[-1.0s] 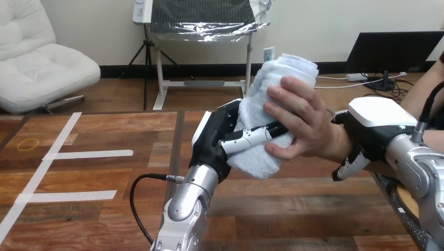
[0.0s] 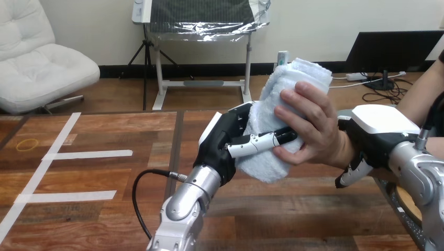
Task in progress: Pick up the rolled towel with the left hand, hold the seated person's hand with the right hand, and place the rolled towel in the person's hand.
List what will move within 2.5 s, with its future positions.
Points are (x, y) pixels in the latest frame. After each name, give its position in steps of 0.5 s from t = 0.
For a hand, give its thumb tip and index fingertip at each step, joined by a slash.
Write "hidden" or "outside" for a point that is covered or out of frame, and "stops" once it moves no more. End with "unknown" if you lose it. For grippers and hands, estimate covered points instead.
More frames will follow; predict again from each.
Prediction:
rolled light blue towel: (283, 121) (287, 120) (290, 119) (292, 119) (295, 119) (296, 119)
left robot hand: (296, 132)/(280, 107) (297, 135)/(281, 110) (297, 138)/(281, 113) (292, 136)/(280, 112) (288, 134)/(279, 111) (284, 133)/(279, 111)
right robot hand: (338, 184)/(332, 125) (337, 182)/(333, 123) (337, 180)/(335, 120) (336, 180)/(335, 120) stops
human hand: (274, 150)/(275, 110) (279, 152)/(278, 110) (284, 153)/(280, 111) (285, 151)/(280, 114) (287, 149)/(280, 117) (288, 147)/(280, 119)

